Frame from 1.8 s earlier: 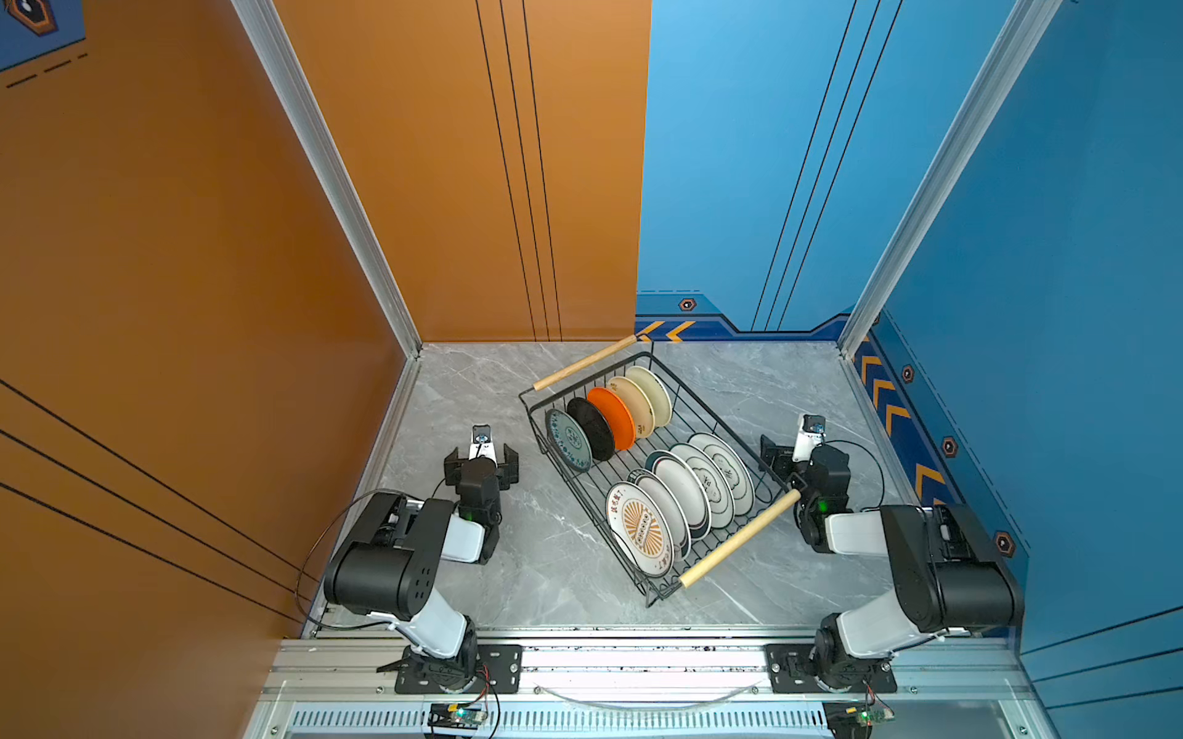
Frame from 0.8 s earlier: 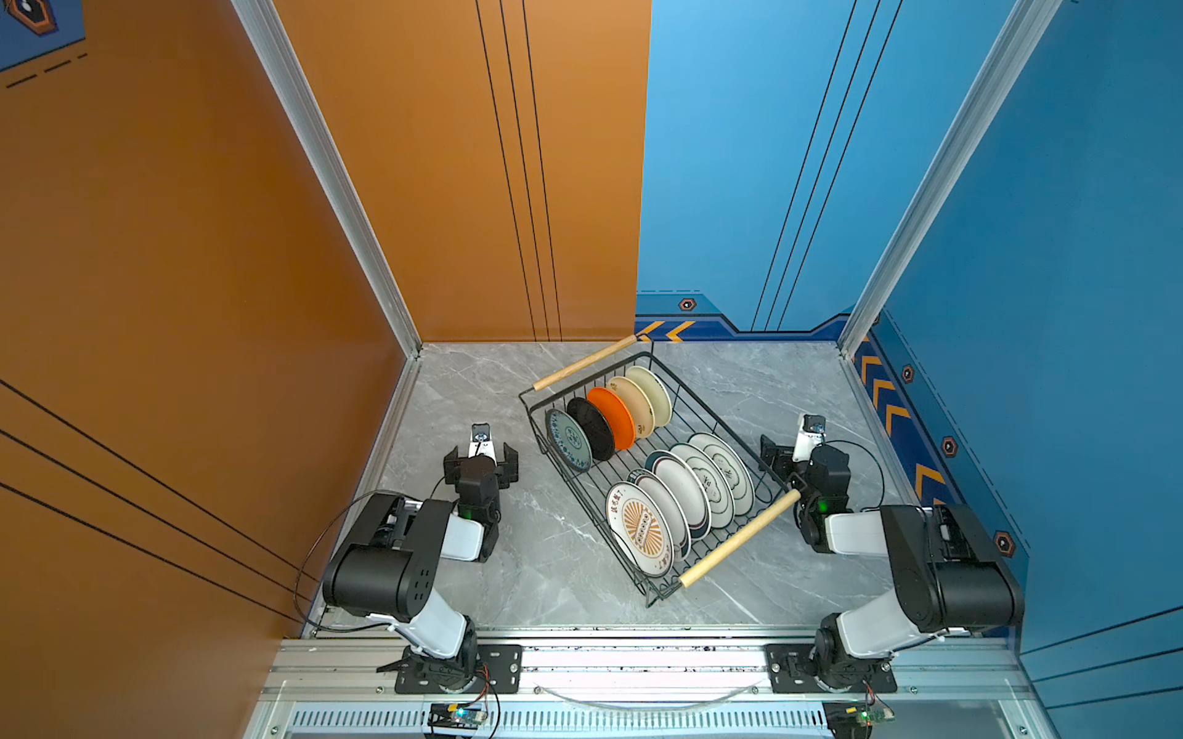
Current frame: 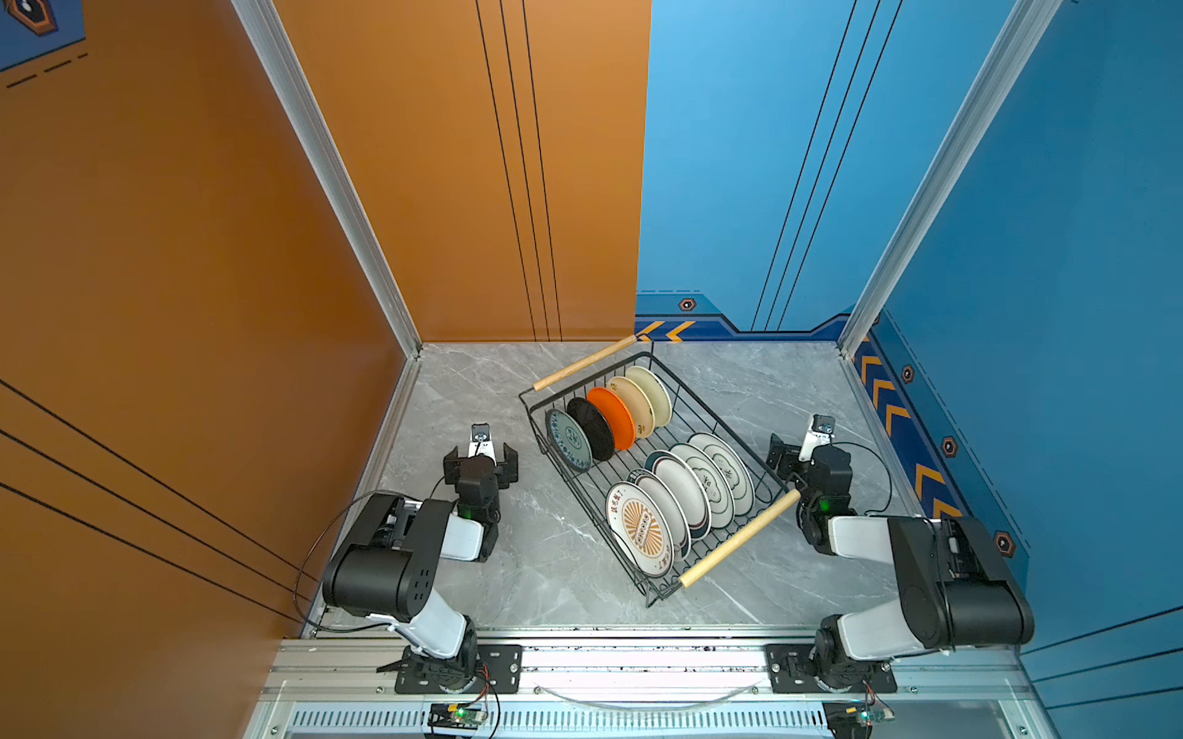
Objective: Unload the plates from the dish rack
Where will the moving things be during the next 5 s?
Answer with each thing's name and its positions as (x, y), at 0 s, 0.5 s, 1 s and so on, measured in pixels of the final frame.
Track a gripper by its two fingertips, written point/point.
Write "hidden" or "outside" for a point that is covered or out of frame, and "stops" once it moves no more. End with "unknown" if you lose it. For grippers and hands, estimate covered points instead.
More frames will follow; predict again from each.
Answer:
black wire dish rack with wooden handles: (660, 467) (660, 467) (660, 467) (660, 467) (668, 466) (689, 461) (706, 456) (723, 452) (737, 448) (750, 445) (759, 443)
white plate with orange sunburst: (640, 528) (640, 528) (640, 528) (640, 528) (645, 526) (657, 520) (672, 514) (686, 508) (702, 501) (720, 499) (732, 496)
white plate with dark green rim: (658, 515) (658, 515) (658, 515) (658, 515) (664, 514) (677, 509) (692, 504) (707, 498) (723, 492) (739, 489) (751, 487)
white plate with dark green rim: (678, 495) (678, 495) (678, 495) (678, 495) (684, 494) (699, 492) (715, 489) (731, 486) (747, 483) (761, 479) (771, 476)
robot's left gripper: (460, 449)/(504, 446) (455, 438)/(501, 433) (478, 434)/(527, 428) (530, 467)/(577, 457) (563, 468)/(610, 461) (592, 461)/(640, 457) (619, 453)/(666, 451) (637, 446)/(683, 445) (654, 443)/(700, 444) (670, 446)/(716, 447) (681, 446)/(728, 448)
robot's right gripper: (775, 438)/(821, 445) (794, 423)/(842, 437) (812, 409)/(862, 427) (756, 413)/(802, 421) (730, 413)/(772, 417) (714, 411)/(748, 413) (739, 413)/(757, 415) (759, 408)/(769, 408) (772, 400)/(782, 400) (781, 394)/(791, 394) (788, 392)/(801, 392)

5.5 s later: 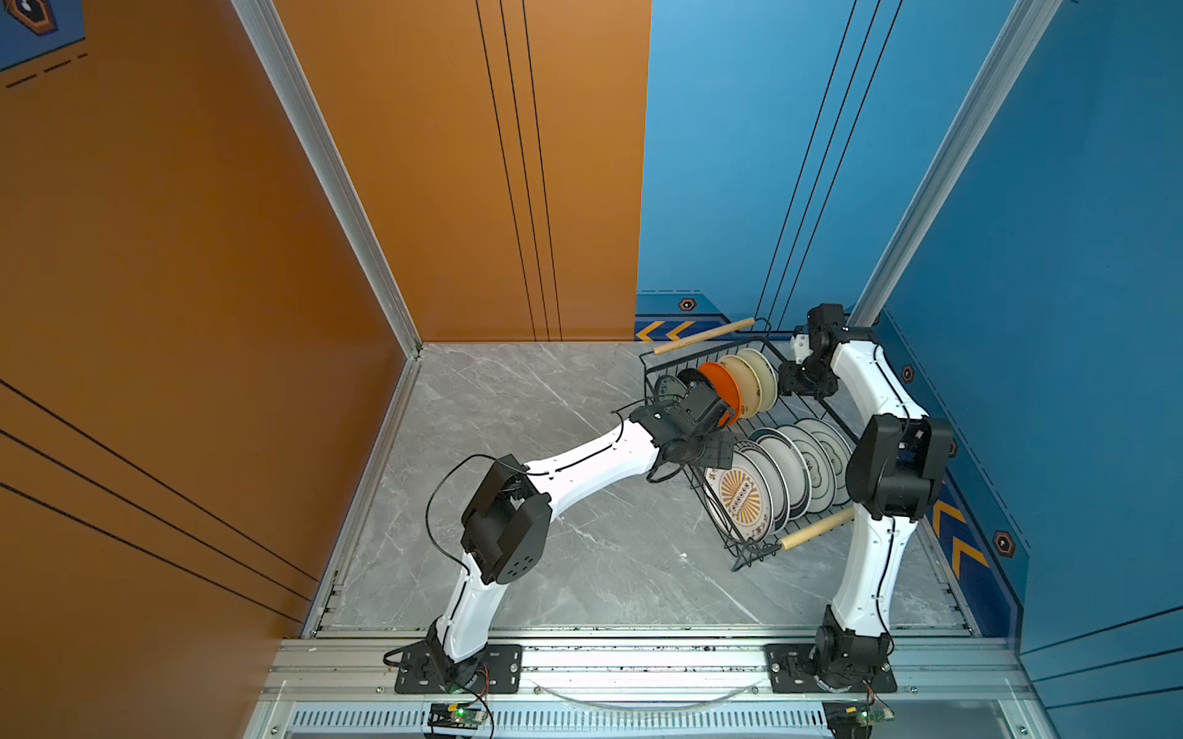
white plate with orange sunburst: (737, 495) (737, 495) (737, 495) (737, 495) (737, 495) (737, 495) (737, 495) (737, 495) (737, 494) (738, 465) (729, 427)
robot's left gripper: (683, 448)/(730, 453) (674, 443)/(720, 449) (622, 435)/(671, 439) (549, 455)/(598, 451) (539, 471)/(587, 467) (540, 473)/(588, 469) (535, 478)/(584, 473) stops
robot's right gripper: (780, 391)/(806, 392) (793, 379)/(823, 380) (799, 381)/(833, 383) (733, 426)/(761, 422) (737, 467)/(761, 463) (744, 484)/(765, 481) (744, 489)/(759, 487) (747, 491)/(755, 489) (755, 492)/(757, 492) (760, 479)/(762, 478) (764, 422)/(766, 422)

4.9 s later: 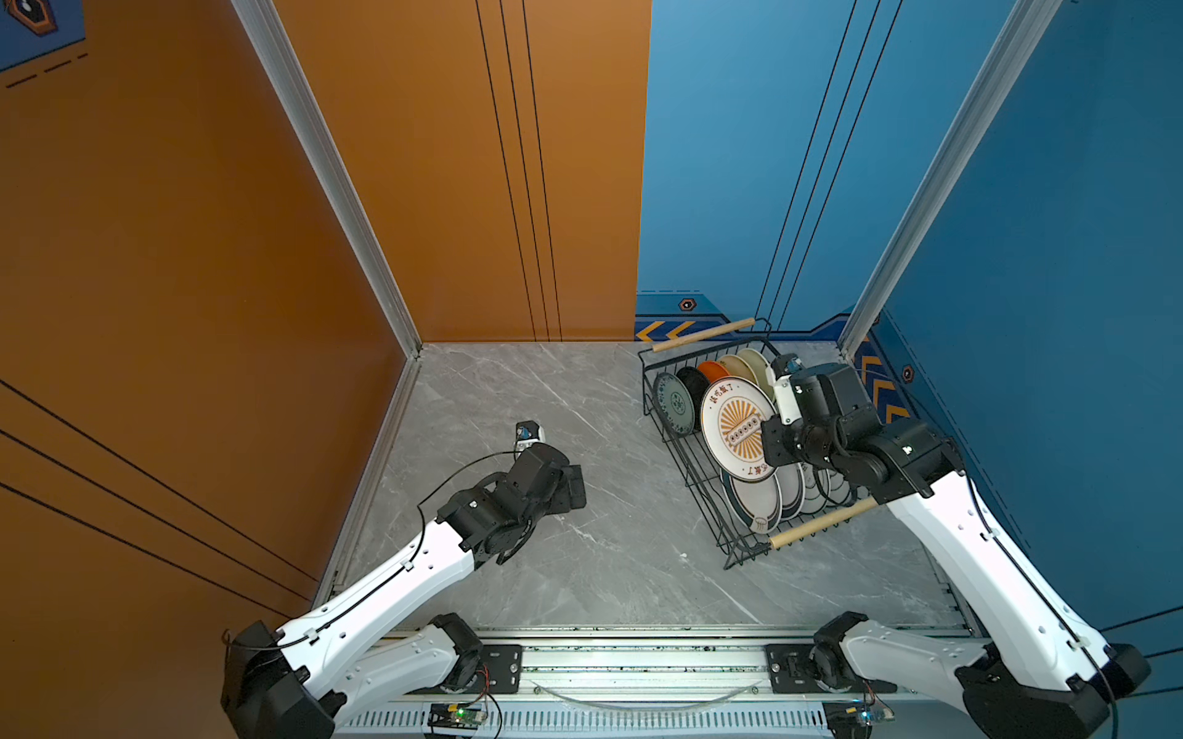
white plate with orange sunburst: (739, 430) (689, 415) (643, 424) (607, 441) (585, 450) (567, 456) (563, 457) (555, 464) (538, 481) (521, 486) (516, 485)
robot's left gripper: (530, 482)/(579, 476) (523, 475)/(572, 467) (524, 483)/(570, 475) (536, 480)/(573, 470) (536, 476)/(561, 463) (541, 475)/(554, 466) (538, 471)/(542, 468) (527, 472)/(528, 471) (508, 493)/(510, 492) (495, 494)/(496, 493) (485, 492)/(486, 490)
robot's right gripper: (766, 431)/(769, 430) (721, 410)/(723, 410) (665, 432)/(666, 432) (635, 445)/(636, 445) (610, 449)/(611, 450) (594, 458)/(595, 459) (584, 460)/(592, 463) (582, 460)/(600, 465) (607, 448)/(634, 446) (693, 410)/(724, 409) (735, 426)/(765, 427)

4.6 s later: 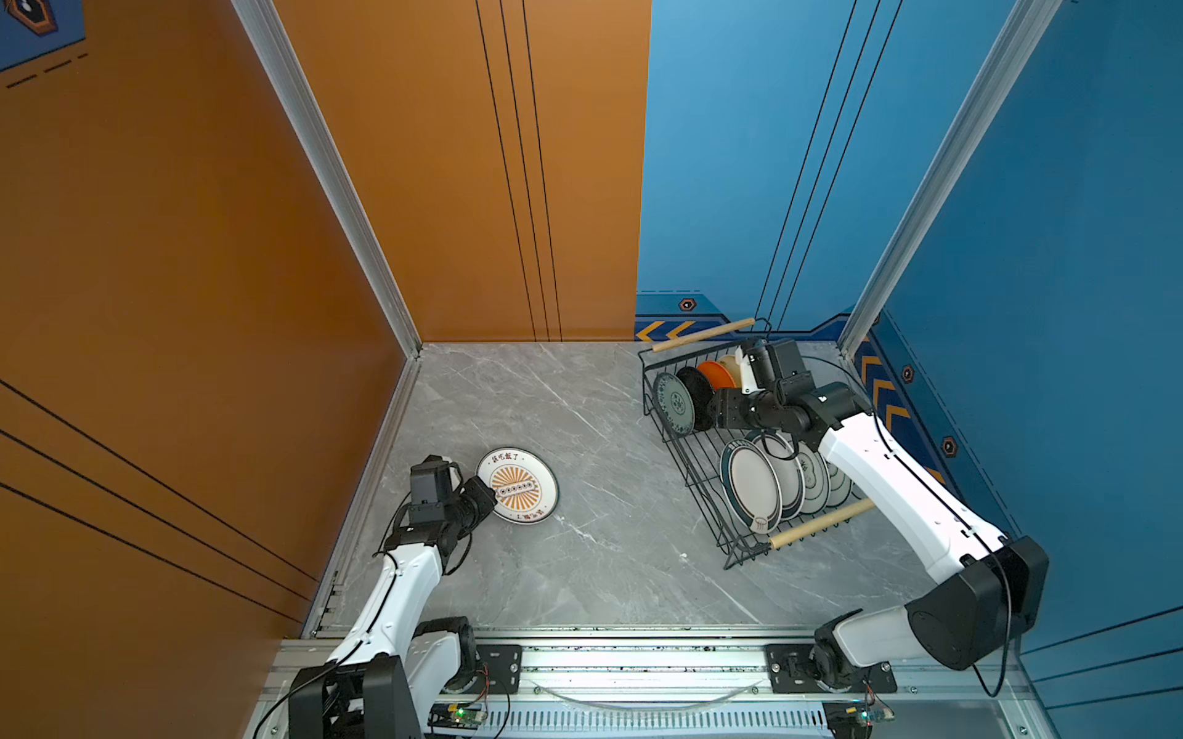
white plate with dark green rim: (750, 488) (750, 488) (750, 488) (750, 488) (750, 488) (749, 486) (748, 473) (748, 427) (726, 377) (670, 383) (636, 408)
robot's left gripper: (492, 494)/(493, 492) (486, 490)/(488, 489) (485, 498)/(490, 493) (477, 513)/(492, 498) (461, 519)/(492, 489) (458, 513)/(490, 481) (461, 504)/(496, 473) (485, 488)/(527, 465) (515, 454)/(556, 440) (537, 444)/(577, 431) (562, 437)/(596, 423)
robot's right gripper: (710, 409)/(742, 410) (736, 431)/(766, 432) (740, 448)/(770, 449) (741, 461)/(770, 461) (747, 473)/(767, 472) (760, 477)/(767, 477) (764, 471)/(768, 471) (775, 425)/(778, 425) (748, 380)/(750, 381) (689, 387)/(690, 388) (656, 412)/(657, 413)

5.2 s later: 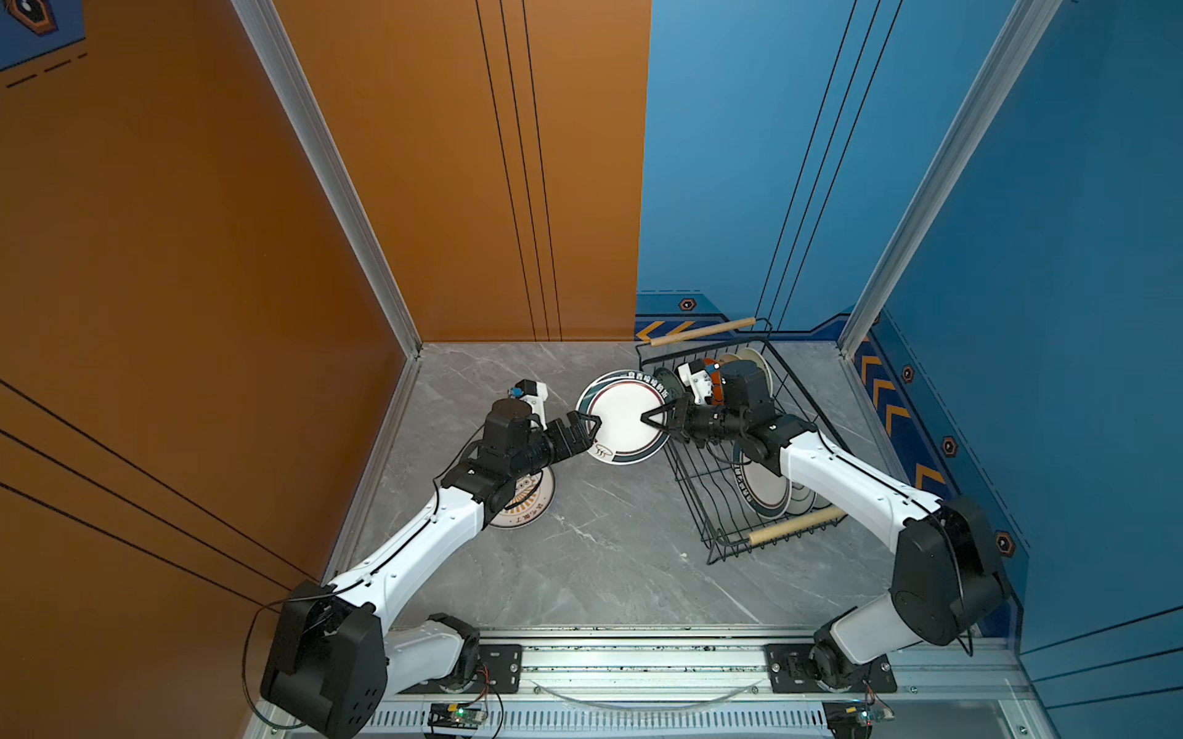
white plate with dark green rim: (625, 418) (606, 430) (608, 427) (569, 439) (528, 461) (509, 479) (506, 486) stops
robot's left gripper: (569, 436)/(600, 422) (582, 438)/(598, 430) (586, 427)/(590, 425) (550, 439)/(552, 437) (502, 463)/(504, 461) (485, 482)/(488, 480) (483, 491)/(485, 488) (479, 498)/(485, 492) (477, 508)/(487, 498) (474, 515)/(490, 500) (474, 518)/(495, 498)
robot's right gripper: (644, 419)/(645, 421) (626, 430)/(628, 432) (618, 429)/(626, 436) (621, 424)/(643, 430) (690, 417)/(730, 410) (724, 432)/(766, 422) (727, 435)/(769, 427) (725, 442)/(767, 433) (725, 445)/(766, 436) stops

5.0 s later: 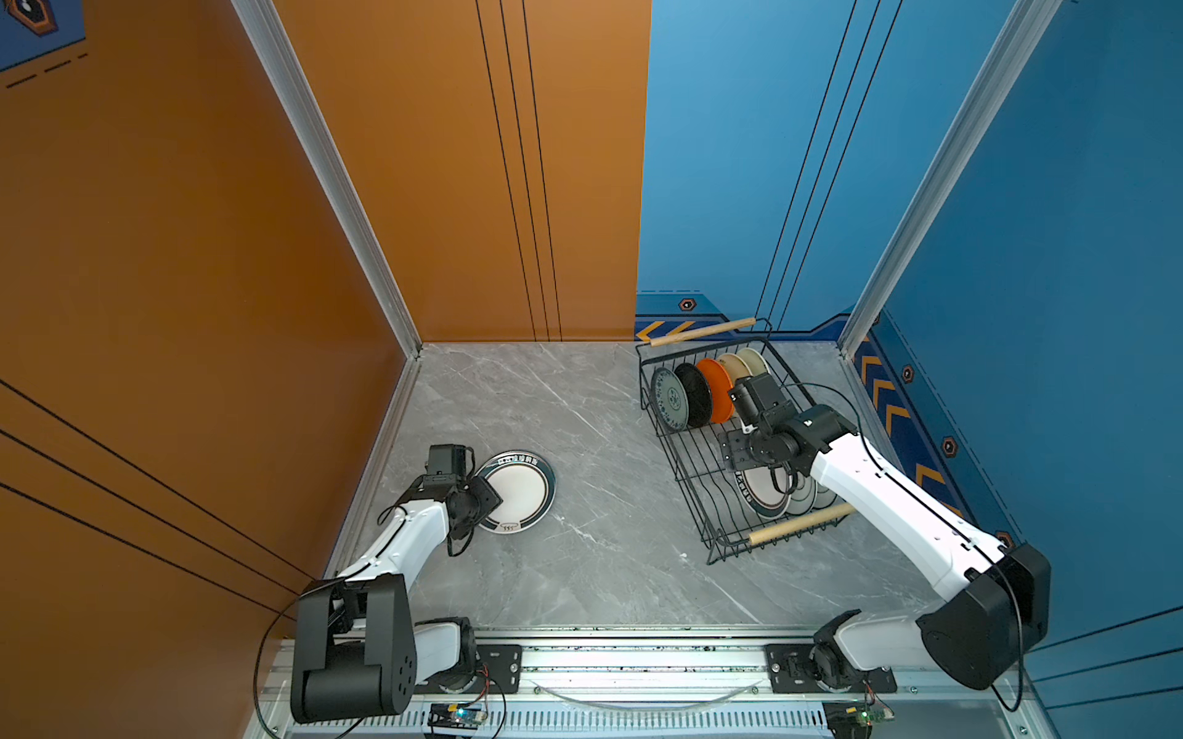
white plate with dark green rim: (762, 473) (762, 473) (762, 473) (761, 473) (758, 473) (754, 469) (756, 433) (732, 392) (690, 391) (646, 403) (628, 410)
robot's left gripper: (474, 518)/(495, 498) (478, 514)/(503, 492) (476, 510)/(505, 486) (468, 504)/(502, 476) (481, 500)/(518, 474) (486, 499)/(525, 474) (488, 483)/(531, 465) (513, 455)/(554, 441) (563, 434)/(598, 423) (587, 427)/(615, 417) (601, 425)/(612, 420)
robot's right gripper: (728, 452)/(770, 444) (735, 453)/(779, 446) (747, 458)/(788, 453) (749, 470)/(781, 466) (759, 473)/(772, 472) (766, 471)/(770, 470) (773, 436)/(777, 435) (754, 394)/(758, 394) (703, 399)/(705, 401) (654, 417)/(655, 418) (638, 420)/(641, 424)

